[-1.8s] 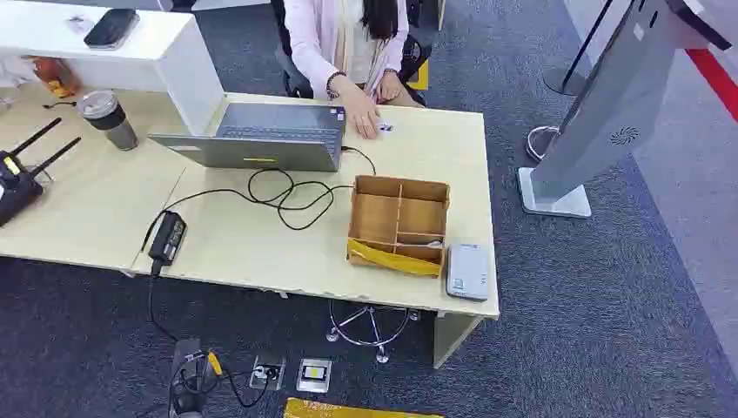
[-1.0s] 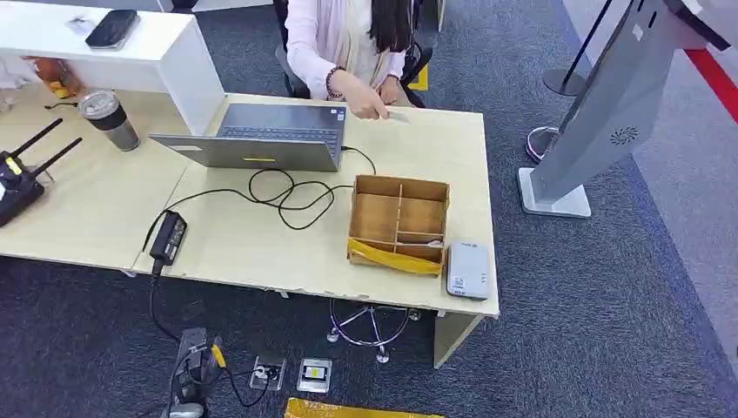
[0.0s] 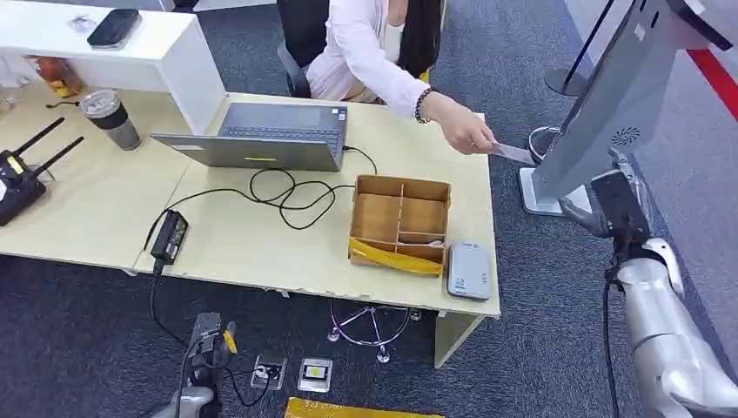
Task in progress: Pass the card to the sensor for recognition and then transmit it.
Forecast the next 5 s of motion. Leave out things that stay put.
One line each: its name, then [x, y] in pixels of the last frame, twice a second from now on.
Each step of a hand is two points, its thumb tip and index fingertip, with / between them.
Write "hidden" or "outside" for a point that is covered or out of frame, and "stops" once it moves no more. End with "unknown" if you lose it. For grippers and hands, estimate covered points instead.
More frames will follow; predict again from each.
white ID card: [513, 154] [504, 177] [494, 174] [499, 181] [505, 187] [511, 193] [512, 227] [489, 254] hidden hidden hidden
right robot hand: [560, 200]/[611, 150] [514, 191]/[537, 133] [499, 182]/[513, 141] [507, 186]/[516, 153] [515, 189]/[519, 165] [522, 193]/[522, 177] [523, 227]/[521, 214] [502, 252]/[500, 238] [489, 248]/[487, 231] [486, 227]/[485, 206] [483, 206]/[482, 181]
human hand on the left: [495, 141]/[490, 150] [488, 163]/[485, 171] [479, 161]/[476, 170] [451, 107]/[452, 116] [424, 54]/[428, 63] [397, 1]/[404, 9] [359, 22]/[366, 28] [333, 11]/[342, 13] [324, 3]/[334, 3] stops
human hand on the right: outside outside outside outside outside [383, 92]/[382, 103] [357, 24]/[348, 29] [362, 6]/[354, 6] [369, 3]/[362, 2] stops

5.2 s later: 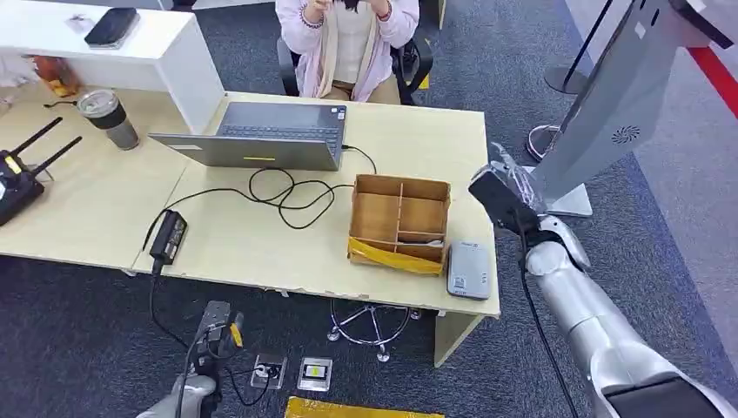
right robot hand: [482, 197]/[481, 171] [437, 162]/[436, 139] [412, 153]/[410, 132] [405, 163]/[402, 143] [404, 174]/[402, 149] [412, 183]/[417, 140] [419, 192]/[433, 130] [426, 210]/[440, 144] [432, 230]/[446, 165] [438, 249]/[452, 185] [438, 268]/[454, 204]
left robot hand: [239, 315]/[223, 303] [248, 309]/[232, 295] [254, 305]/[239, 291] [259, 302]/[244, 288] [262, 301]/[247, 288] [258, 309]/[242, 296] [253, 318]/[237, 304] [245, 322]/[228, 309] [236, 325]/[219, 313] [226, 328]/[209, 318] [221, 337]/[204, 326]
human hand on the left: [323, 1]/[332, 1] [351, 1]/[363, 2] [374, 73]/[387, 83] [385, 145]/[394, 160] [386, 165]/[393, 178] [375, 109]/[383, 120] [364, 53]/[374, 62] [346, 30]/[355, 36] [325, 16]/[332, 18] [304, 1]/[310, 0] [306, 1]/[311, 0]
human hand on the right: [372, 1]/[366, 0] [386, 2]/[379, 0] [406, 3]/[401, 4] [419, 10]/[413, 14] [420, 17]/[413, 22] [408, 11]/[404, 12] [397, 5]/[394, 2] [387, 3]/[384, 0] [377, 2]/[374, 0] [368, 1]/[363, 0] [370, 1]/[366, 0]

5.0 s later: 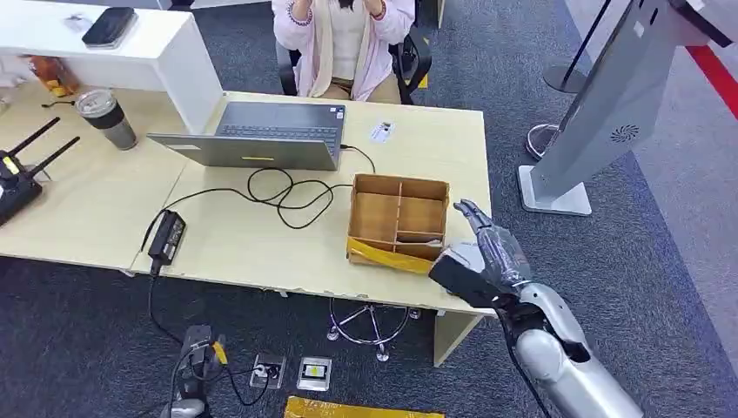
small pale card: [427, 245] [427, 245] [427, 245] hidden hidden hidden hidden hidden hidden hidden [408, 240]
right robot hand: [438, 268]/[454, 204] [434, 284]/[445, 215] [416, 287]/[419, 220] [401, 280]/[401, 214] [401, 276]/[401, 211] [401, 272]/[400, 208] [403, 263]/[403, 212] [406, 252]/[407, 218] [403, 240]/[408, 225] [400, 239]/[406, 224] [395, 240]/[401, 226]
left robot hand: [221, 337]/[204, 326] [226, 337]/[209, 324] [234, 330]/[216, 318] [237, 327]/[220, 314] [240, 324]/[223, 311] [243, 322]/[227, 308] stops
human hand on the left: [306, 1]/[311, 0] [310, 1]/[316, 0] [313, 1]/[319, 0] [307, 1]/[312, 0] [311, 1]/[317, 0] [314, 0]/[322, 0] [311, 1]/[315, 0] [305, 2]/[305, 0] [308, 3]/[307, 1] [332, 1]/[340, 6] [363, 29]/[370, 36]
human hand on the right: [370, 1]/[366, 0] [372, 1]/[368, 0] [375, 1]/[371, 0] [378, 1]/[375, 0] [378, 1]/[374, 0] [378, 1]/[374, 0] [377, 1]/[374, 0] [375, 1]/[374, 0] [374, 8]/[372, 8] [371, 39]/[367, 46] [381, 36]/[374, 46]

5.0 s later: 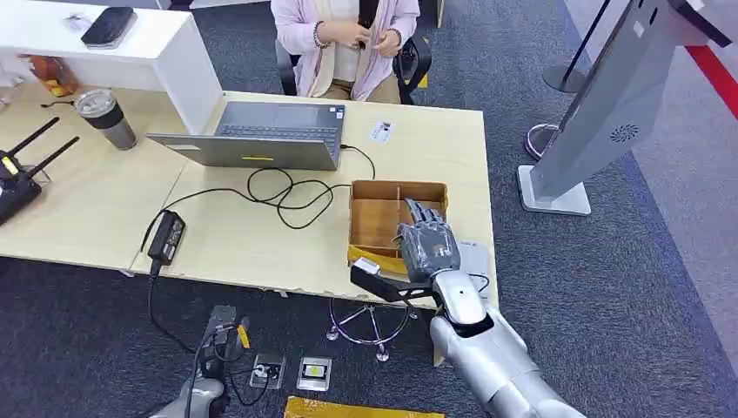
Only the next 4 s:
small pale card: [408, 240] [411, 242] hidden hidden [442, 185] [451, 169] [460, 133] [446, 136] [422, 126]
right robot hand: [395, 240]/[401, 226] [399, 244]/[402, 230] [401, 245]/[404, 231] [421, 209]/[423, 194] [435, 180]/[436, 164] [445, 161]/[449, 144] [454, 124]/[457, 106] [443, 135]/[447, 117] [416, 156]/[428, 100]
human hand on the left: [363, 29]/[370, 36] [345, 68]/[345, 80] [339, 73]/[337, 84] [339, 75]/[337, 86] [339, 76]/[337, 88] [351, 72]/[348, 83] [429, 87]/[416, 111] [446, 124]/[451, 141] [430, 112]/[423, 140]
human hand on the right: [381, 36]/[374, 46] outside outside outside outside [454, 29]/[473, 15] [451, 10]/[466, 17] [458, 15]/[474, 20] [453, 21]/[470, 13]

